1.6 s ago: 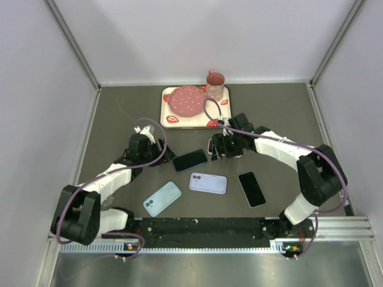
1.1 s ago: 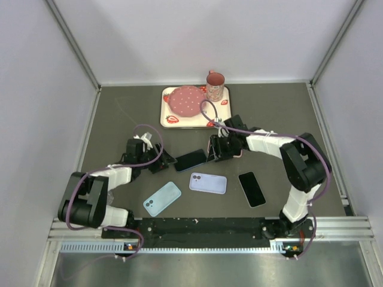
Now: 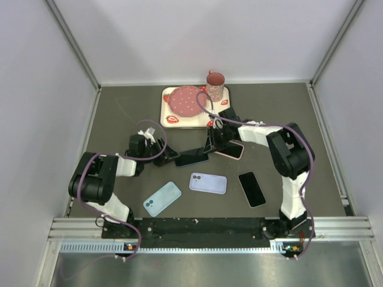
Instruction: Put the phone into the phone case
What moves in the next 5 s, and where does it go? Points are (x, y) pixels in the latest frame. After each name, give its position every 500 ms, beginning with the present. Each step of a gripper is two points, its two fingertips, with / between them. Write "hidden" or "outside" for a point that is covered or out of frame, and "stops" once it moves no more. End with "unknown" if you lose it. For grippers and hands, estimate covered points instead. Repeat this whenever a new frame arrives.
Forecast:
black phone with dark blue edge: (191, 158) (191, 156) (190, 154) (188, 150) (184, 140) (189, 135) (194, 133) (198, 135) (198, 135) (201, 138) (206, 143)
robot's left gripper: (175, 158)/(180, 155) (176, 157)/(181, 153) (182, 153)/(185, 151) (184, 153)/(184, 153) (179, 141)/(180, 141) (182, 136)/(182, 136) (186, 133)/(186, 133) (190, 135)/(190, 135) (189, 134)/(190, 137) (174, 130)/(185, 135) (166, 140)/(180, 144)
robot's right gripper: (203, 152)/(206, 152) (204, 150)/(206, 150) (202, 152)/(204, 153) (202, 151)/(205, 151) (199, 130)/(211, 128) (211, 130)/(220, 128) (211, 134)/(214, 130) (207, 137)/(207, 137) (207, 138)/(207, 138) (211, 141)/(211, 141) (214, 144)/(214, 144)

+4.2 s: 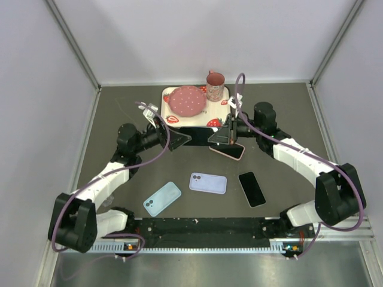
black phone with dark blue edge: (198, 136) (203, 141) (208, 146) (212, 158) (211, 169) (209, 175) (209, 179) (206, 180) (203, 179) (200, 179) (199, 178)
lavender phone case: (208, 184) (208, 184) (208, 184) (208, 184) (208, 184) (208, 184) (208, 183) (207, 183) (204, 182) (202, 181) (201, 180)
robot's left gripper: (184, 132)/(191, 136) (166, 135)/(180, 139) (172, 142)/(185, 147) (179, 149)/(192, 154) (179, 155)/(192, 160) (179, 154)/(192, 159) (180, 154)/(193, 159) (181, 158)/(193, 162) (184, 172)/(194, 174) (184, 173)/(195, 175) (195, 165)/(196, 165)
robot's right gripper: (208, 139)/(208, 139) (213, 143)/(214, 143) (215, 146)/(215, 146) (218, 158)/(219, 158) (217, 172)/(218, 172) (215, 176)/(215, 176) (216, 182)/(217, 182) (213, 182)/(214, 182) (211, 181)/(211, 182) stops

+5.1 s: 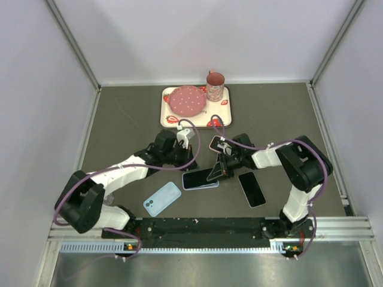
robot's left gripper: (199, 167)/(199, 167) (208, 178)/(208, 178) (207, 182)/(207, 182) (206, 180)/(206, 180) (207, 177)/(207, 177) (208, 177)/(208, 177) stops
robot's right gripper: (209, 181)/(209, 181) (209, 181)/(210, 182) (208, 181)/(212, 182) (208, 180)/(215, 181) (210, 180)/(218, 181) (211, 179)/(220, 179) (223, 168)/(233, 170) (222, 177)/(229, 179) (218, 181)/(221, 183) stops

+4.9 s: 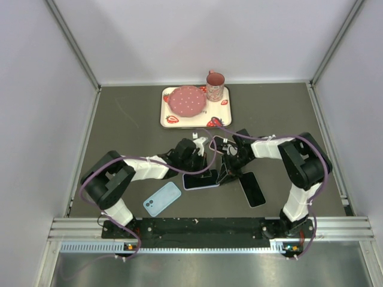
robot's left gripper: (210, 175)/(210, 175) (211, 176)/(211, 176) (210, 177)/(210, 177) (206, 177)/(206, 177) (205, 177)/(205, 177) (206, 177)/(206, 177) (206, 176)/(206, 176) (205, 175)/(205, 175) (191, 168)/(202, 171) (175, 177)/(187, 177) (186, 177)/(191, 176)
robot's right gripper: (217, 184)/(219, 185) (218, 185)/(220, 185) (213, 184)/(220, 183) (214, 169)/(221, 170) (213, 168)/(217, 169) (214, 169)/(218, 170) (214, 171)/(217, 171) (216, 168)/(217, 168) (212, 168)/(227, 166) (217, 179)/(229, 179) (216, 182)/(220, 182)

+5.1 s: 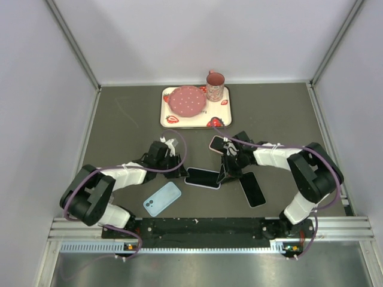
black phone with dark blue edge: (203, 178) (198, 166) (193, 151) (191, 150) stops
lavender phone case: (203, 178) (198, 167) (193, 152) (191, 150) stops
light blue phone case: (162, 199) (162, 199) (162, 199) (162, 199) (162, 199) (162, 199) (162, 199) (162, 199) (171, 192) (194, 177) (204, 174)
robot's left gripper: (186, 176)/(189, 175) (183, 167)/(186, 166) (180, 159)/(183, 159) (176, 154)/(187, 152) (169, 164)/(181, 163) (156, 163)/(168, 161) (141, 155)/(153, 151) (142, 158)/(154, 154) (143, 156)/(155, 153) (155, 156)/(167, 153) (161, 157)/(173, 156)
robot's right gripper: (217, 182)/(220, 182) (214, 171)/(215, 171) (205, 142)/(206, 143) (198, 140)/(205, 141) (197, 142)/(211, 141) (184, 174)/(195, 168) (174, 184)/(181, 179) (174, 186)/(176, 185) (180, 181)/(180, 181) (213, 170)/(213, 170) (223, 170)/(223, 170)

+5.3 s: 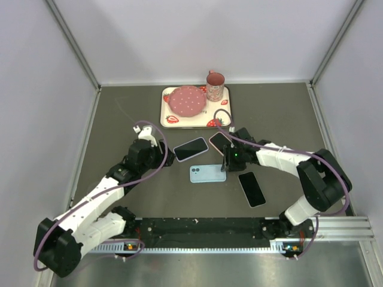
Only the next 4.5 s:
black phone with silver edge: (252, 190) (252, 190) (252, 190) (252, 190) (252, 189) (250, 188) (251, 187) (248, 184) (248, 178) (215, 146)
robot's left gripper: (163, 157)/(175, 155) (176, 158)/(186, 159) (213, 154)/(222, 157) (235, 158)/(242, 162) (242, 169)/(248, 173) (240, 172)/(246, 176) (241, 173)/(245, 174) (243, 178)/(245, 178) (244, 173)/(244, 173) (209, 142)/(209, 142)
robot's right gripper: (223, 169)/(229, 170) (227, 164)/(246, 166) (249, 172)/(269, 179) (251, 187)/(270, 197) (247, 195)/(264, 204) (245, 193)/(262, 202) (247, 190)/(264, 200) (247, 184)/(264, 194) (247, 180)/(264, 188) (235, 143)/(251, 147)

